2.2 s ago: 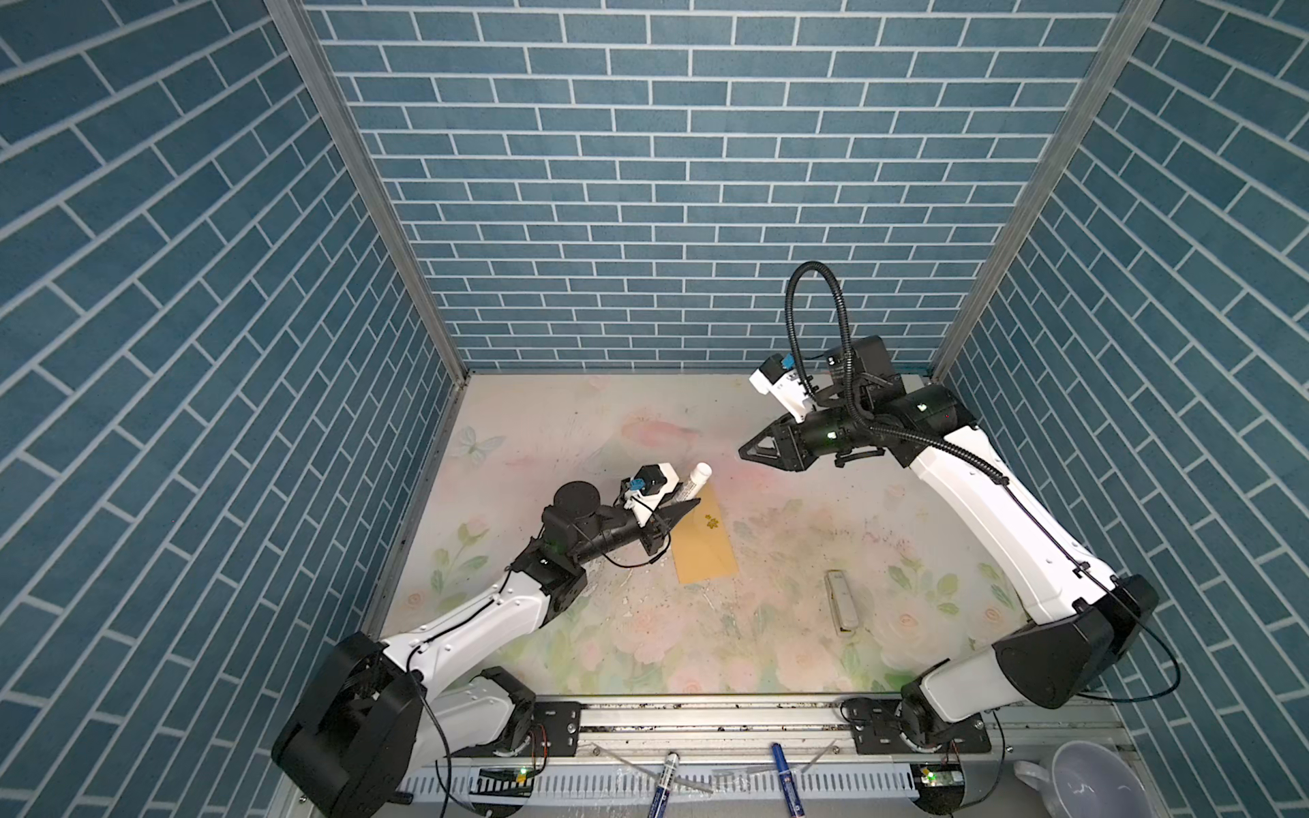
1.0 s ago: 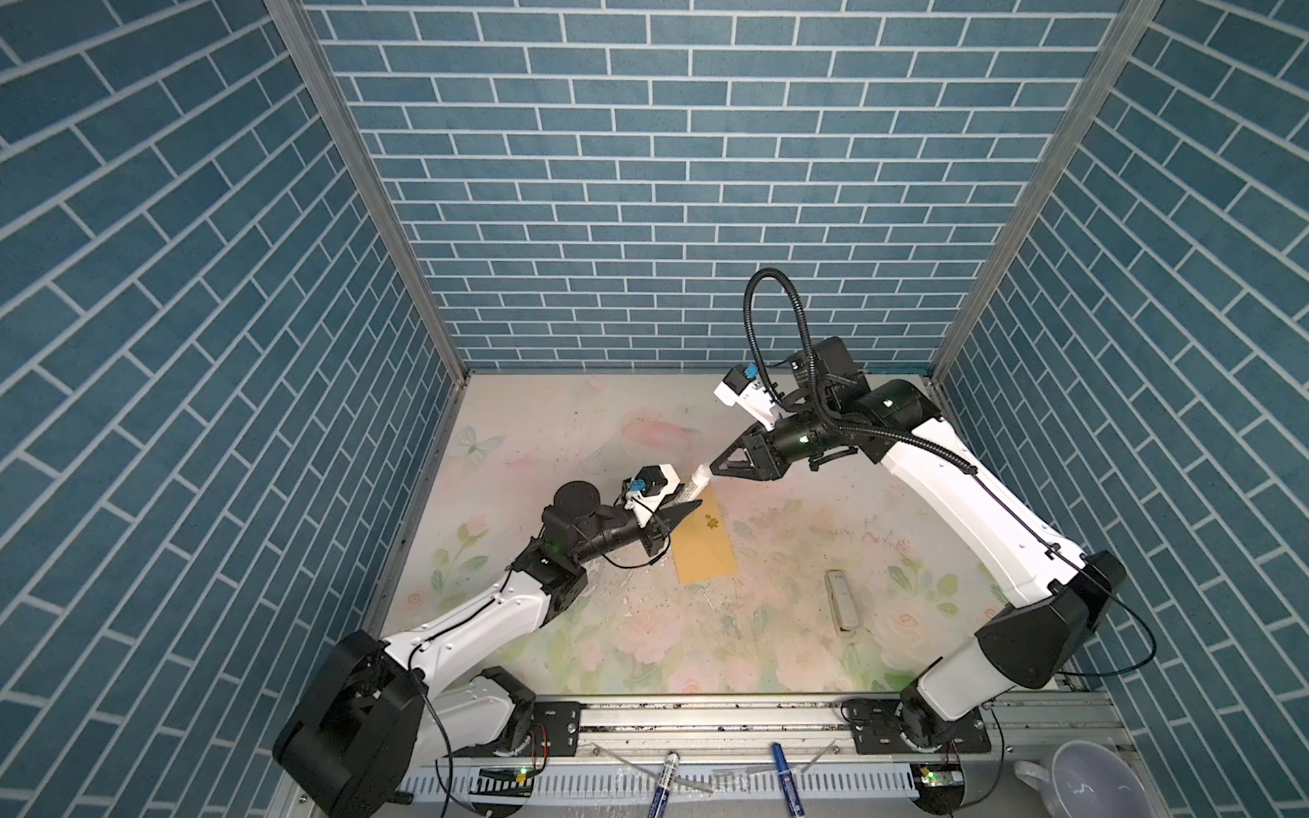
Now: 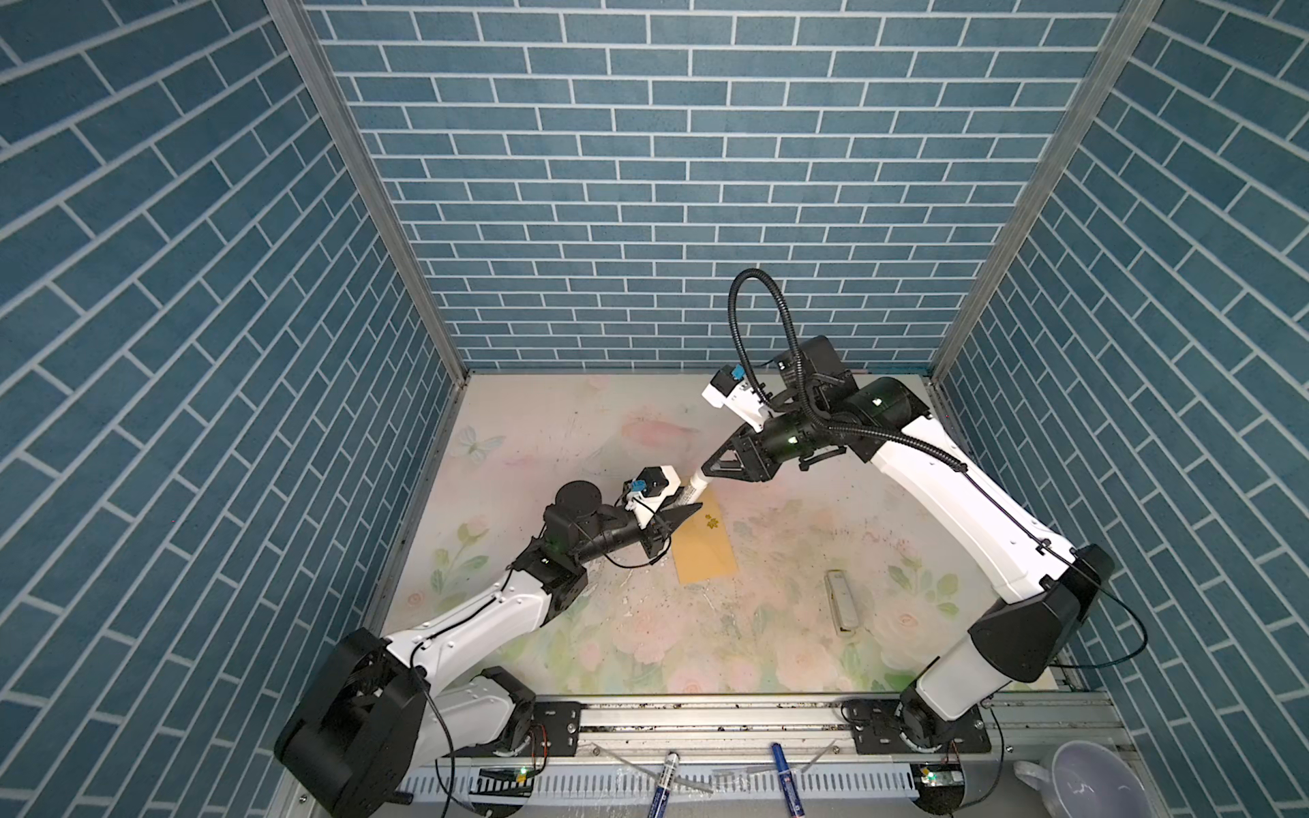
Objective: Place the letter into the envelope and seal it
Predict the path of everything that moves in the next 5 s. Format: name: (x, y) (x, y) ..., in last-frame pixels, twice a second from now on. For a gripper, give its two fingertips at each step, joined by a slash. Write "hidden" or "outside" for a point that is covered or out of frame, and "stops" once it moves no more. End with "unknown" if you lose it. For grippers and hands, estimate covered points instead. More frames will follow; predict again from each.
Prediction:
white glue stick: (693, 489) (693, 491) (693, 494) (693, 496) (688, 502) (681, 515) (675, 519) (667, 474) hidden hidden hidden
robot's left gripper: (694, 492)/(701, 504) (695, 494)/(702, 507) (695, 496)/(702, 509) (696, 497)/(702, 510) (693, 502)/(700, 514) (686, 516)/(693, 527) (679, 523)/(687, 533) (671, 476)/(681, 486) (635, 447)/(646, 449) (627, 487)/(639, 486) (627, 503)/(638, 501)
robot's right gripper: (703, 472)/(709, 466) (701, 476)/(707, 468) (700, 479)/(705, 471) (695, 485)/(702, 475) (691, 490)/(697, 482) (683, 507)/(690, 500) (674, 511)/(681, 505) (675, 478)/(699, 458) (736, 432)/(770, 416) (745, 438)/(781, 429) (761, 446)/(798, 440)

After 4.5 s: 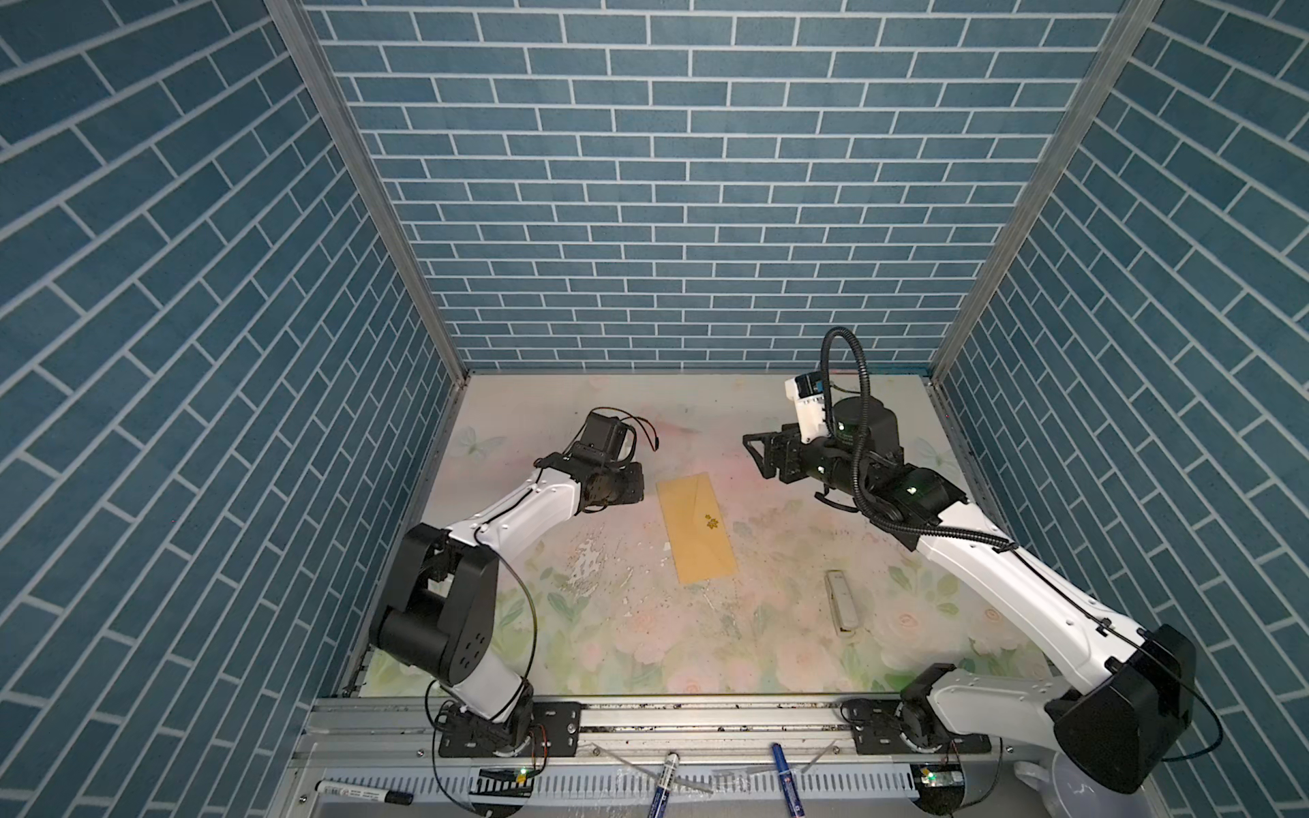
robot's left gripper: (627, 487)/(639, 486) (627, 503)/(638, 501) (627, 510)/(638, 507) (626, 516)/(638, 514) (626, 516)/(641, 512) (624, 515)/(644, 510) (627, 510)/(645, 506) (629, 510)/(644, 506) (623, 506)/(647, 500) (583, 456)/(625, 450) (492, 499)/(546, 491)
robot's right gripper: (745, 438)/(781, 429) (761, 446)/(798, 440) (766, 453)/(803, 448) (762, 454)/(798, 449) (760, 456)/(796, 451) (761, 456)/(797, 451) (761, 457)/(797, 452) (762, 456)/(798, 452) (762, 456)/(798, 452) (777, 449)/(815, 445) (857, 458)/(903, 463)

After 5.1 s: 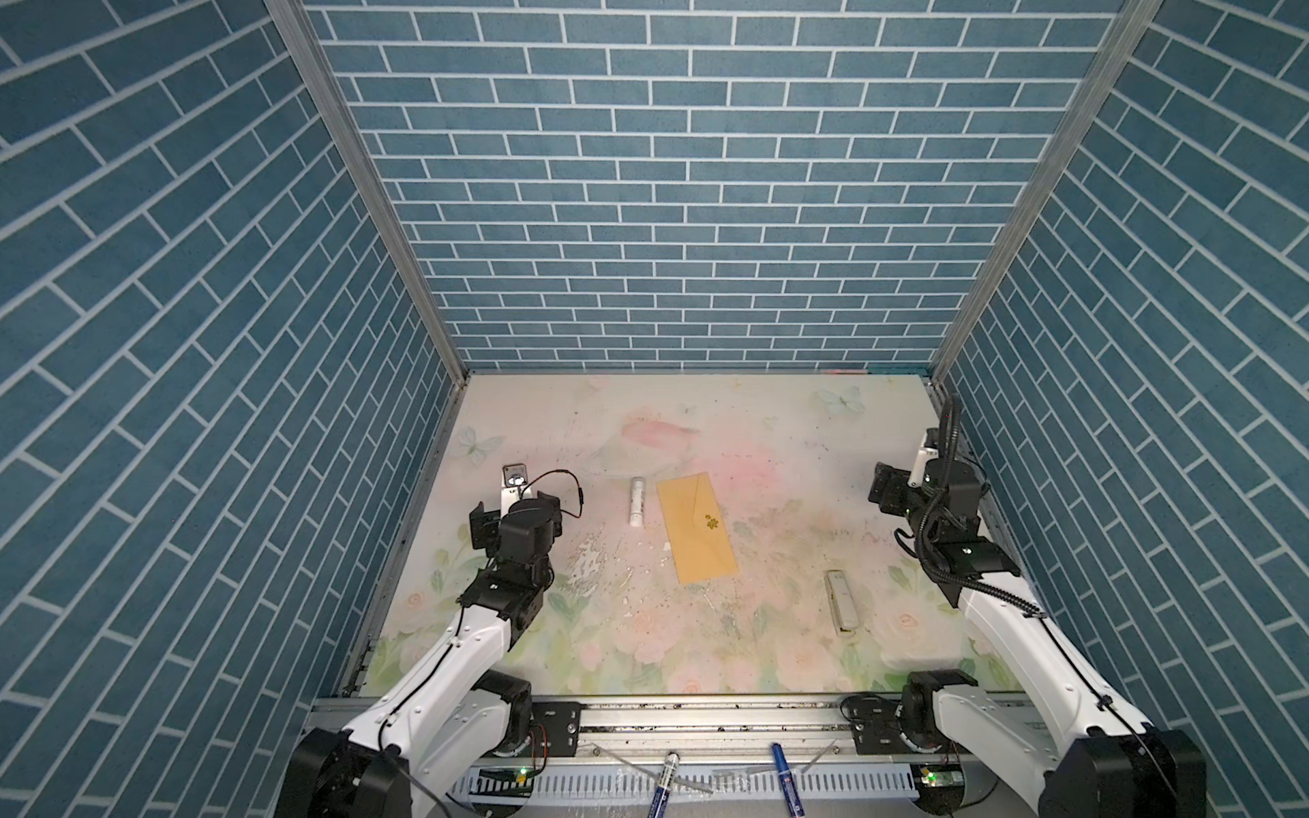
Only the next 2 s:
robot's left gripper: (484, 504)/(537, 495) (484, 502)/(535, 495) (500, 493)/(549, 489) (506, 480)/(557, 478) (501, 482)/(552, 479)
robot's right gripper: (878, 466)/(925, 476) (909, 505)/(945, 516) (883, 491)/(927, 497) (867, 487)/(915, 492) (868, 486)/(917, 492)

